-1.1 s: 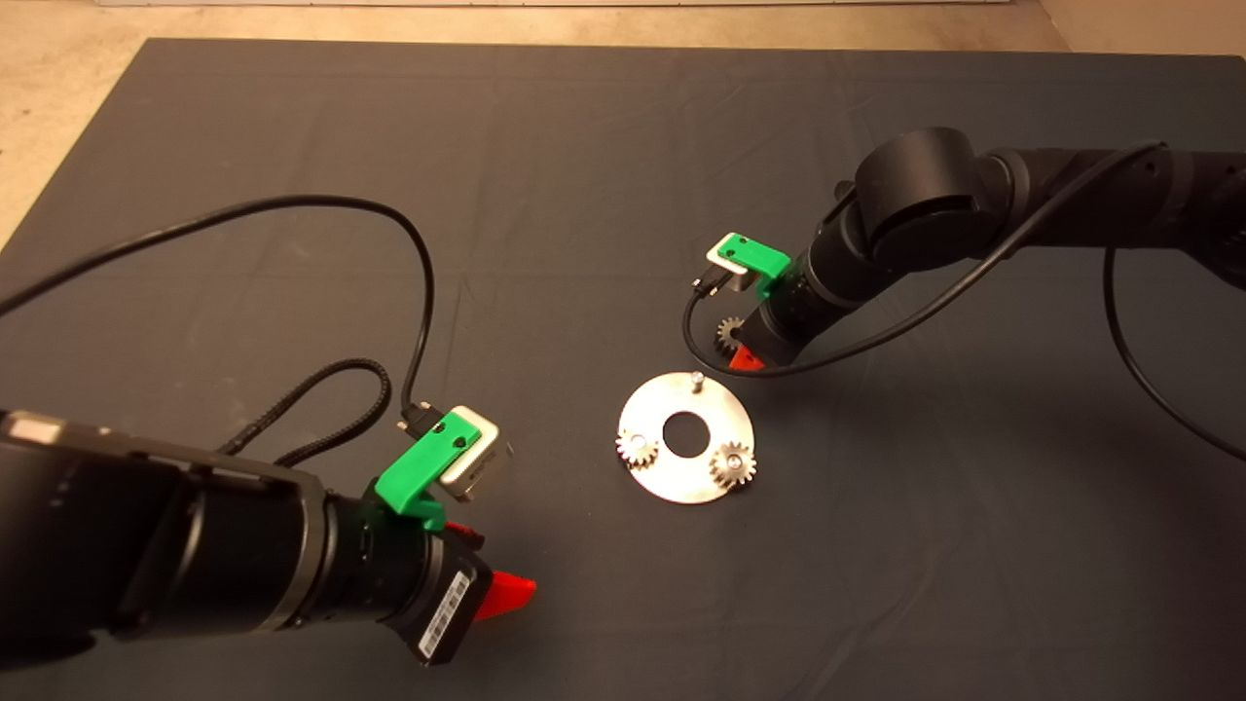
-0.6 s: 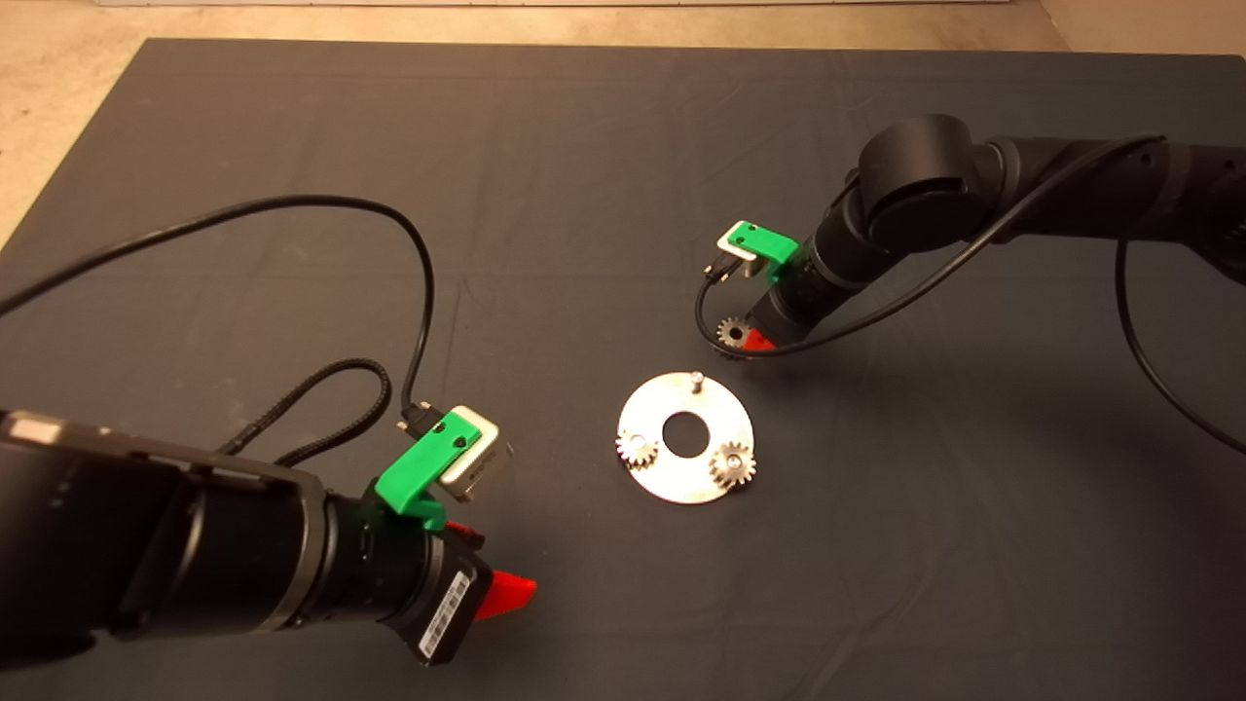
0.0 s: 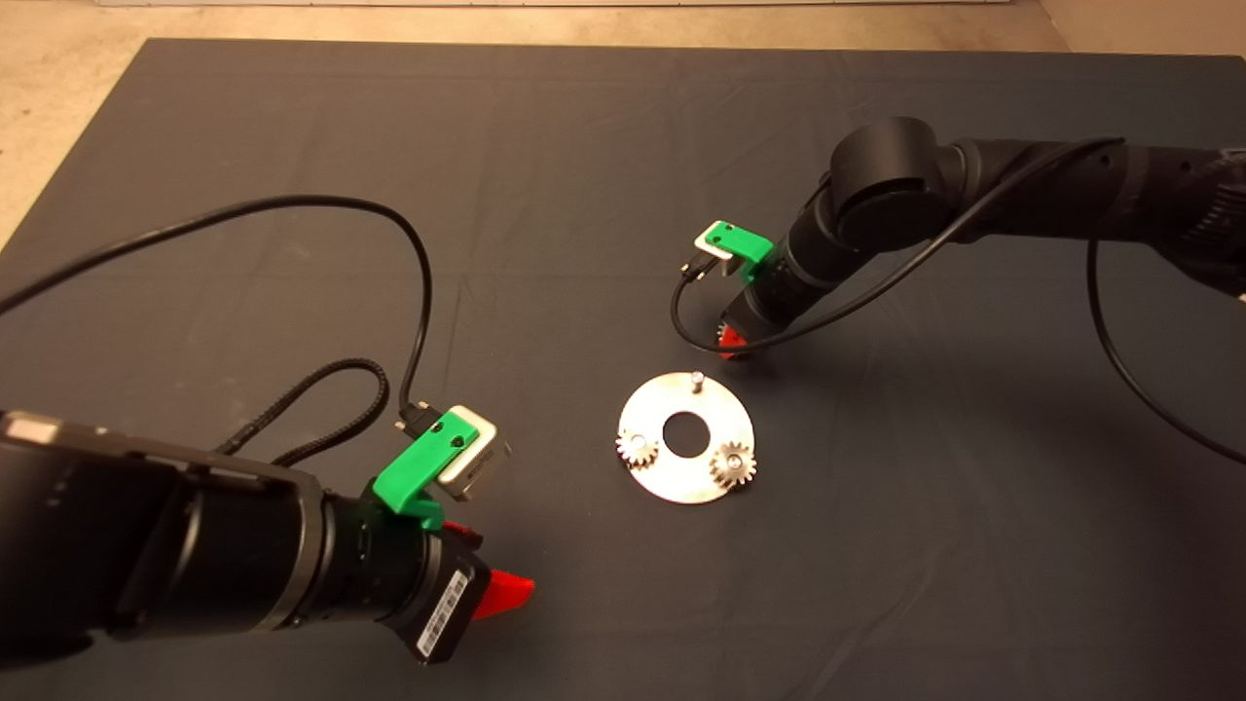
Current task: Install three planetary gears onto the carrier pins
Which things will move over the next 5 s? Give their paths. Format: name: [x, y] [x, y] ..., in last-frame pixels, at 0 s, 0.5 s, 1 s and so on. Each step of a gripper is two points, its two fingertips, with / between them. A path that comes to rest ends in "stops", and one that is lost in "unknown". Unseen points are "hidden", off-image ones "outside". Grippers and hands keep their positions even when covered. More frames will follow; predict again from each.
robot's right gripper: [724, 348]/[755, 316] [721, 351]/[752, 319] [723, 364]/[752, 333] [730, 358]/[753, 334] [732, 352]/[751, 333] [731, 349]/[745, 334] [731, 349]/[744, 335] [730, 356]/[742, 343] [752, 353]/[763, 339] stops

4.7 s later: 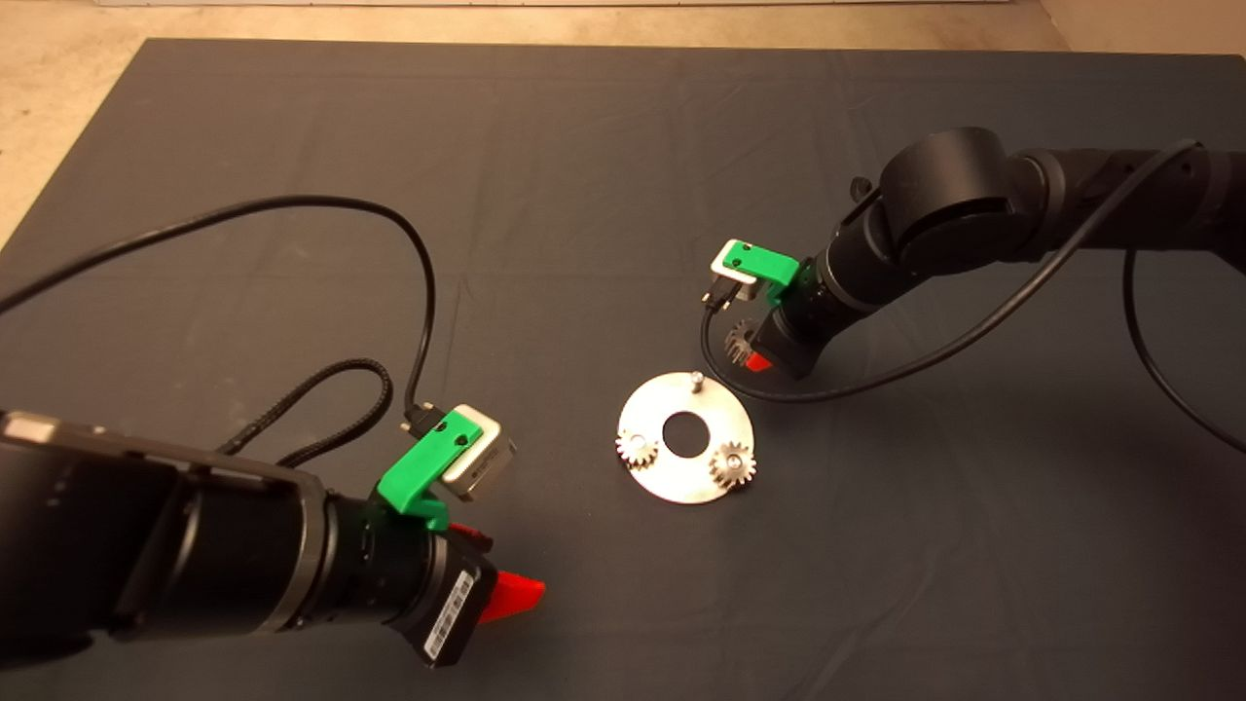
small metal gear: [746, 341] [728, 349] [714, 352] [711, 357] [703, 370] stops
robot's right gripper: [753, 358]/[763, 342] [739, 364]/[749, 348] [723, 370]/[733, 353] [723, 373]/[732, 355] [717, 386]/[726, 368] [709, 388]/[718, 371] [714, 381]/[723, 364] [711, 388]/[720, 372] stops

